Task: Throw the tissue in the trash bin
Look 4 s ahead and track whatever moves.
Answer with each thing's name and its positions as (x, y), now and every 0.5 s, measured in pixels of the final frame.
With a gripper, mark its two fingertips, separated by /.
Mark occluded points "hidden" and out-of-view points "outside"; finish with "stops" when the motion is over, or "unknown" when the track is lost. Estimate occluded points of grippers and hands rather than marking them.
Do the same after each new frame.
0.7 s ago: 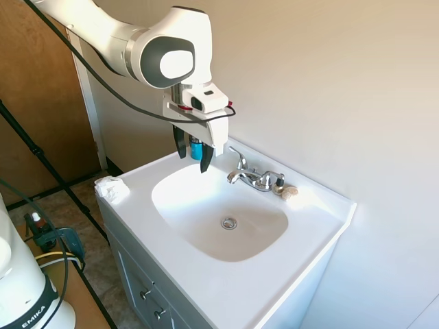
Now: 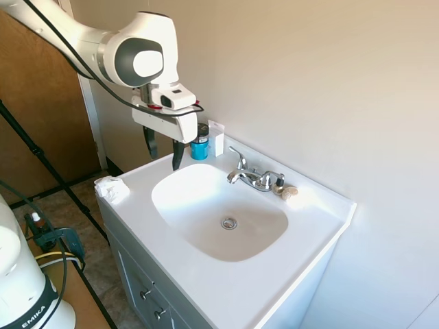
crumpled white tissue: (112, 188) (112, 188) (112, 188) (112, 190) (116, 190) (122, 174) (126, 152) (128, 145) (128, 149)
gripper: (175, 167)/(155, 156) (134, 168)/(115, 160) (126, 183)/(109, 174) (130, 191)/(114, 181) (130, 190)/(120, 183) (129, 186)/(126, 184) (135, 142)/(134, 142) (136, 145)/(135, 144) (135, 148)/(134, 148)

